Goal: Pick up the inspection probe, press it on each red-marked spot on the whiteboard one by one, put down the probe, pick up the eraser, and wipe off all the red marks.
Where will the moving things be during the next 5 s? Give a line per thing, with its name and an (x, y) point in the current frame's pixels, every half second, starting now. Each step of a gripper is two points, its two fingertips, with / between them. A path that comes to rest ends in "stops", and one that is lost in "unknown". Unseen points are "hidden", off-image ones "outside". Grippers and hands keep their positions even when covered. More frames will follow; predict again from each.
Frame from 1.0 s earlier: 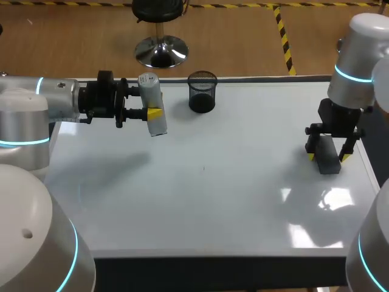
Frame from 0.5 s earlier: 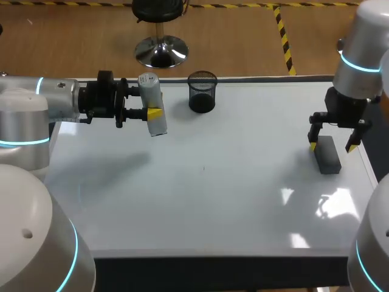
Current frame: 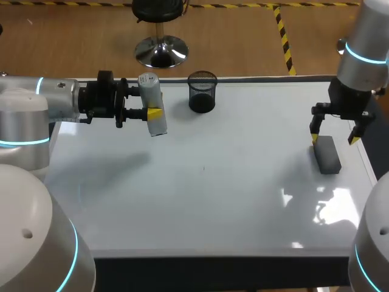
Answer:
grey cylindrical inspection probe: (153, 104) (153, 104) (154, 103) (159, 96) (166, 80) (173, 63) (180, 49) (186, 47) (193, 44) (198, 45) (201, 49)
robot's left gripper: (162, 94)/(162, 108) (162, 94)/(162, 108) (161, 93)/(162, 107) (168, 88)/(167, 101) (176, 70)/(174, 83) (184, 53)/(180, 66) (191, 39)/(188, 51) (199, 34)/(195, 45) (205, 32)/(201, 42) (209, 38)/(205, 48) (213, 42)/(209, 51)

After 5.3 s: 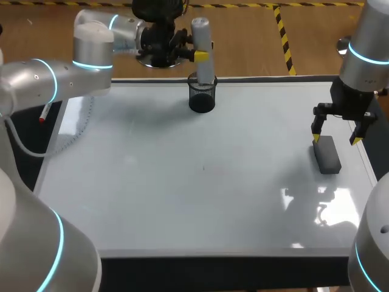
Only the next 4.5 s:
grey cylindrical inspection probe: (203, 51) (199, 53) (197, 58) (197, 64) (199, 69) (199, 73) (199, 76) (198, 77) stops
robot's left gripper: (213, 44)/(209, 53) (209, 46)/(205, 55) (207, 50)/(203, 58) (207, 58)/(202, 67) (209, 62)/(205, 71) (210, 67)/(206, 77) (208, 70)/(204, 79) (208, 71)/(204, 80) (209, 70)/(204, 81) (209, 66)/(203, 81)

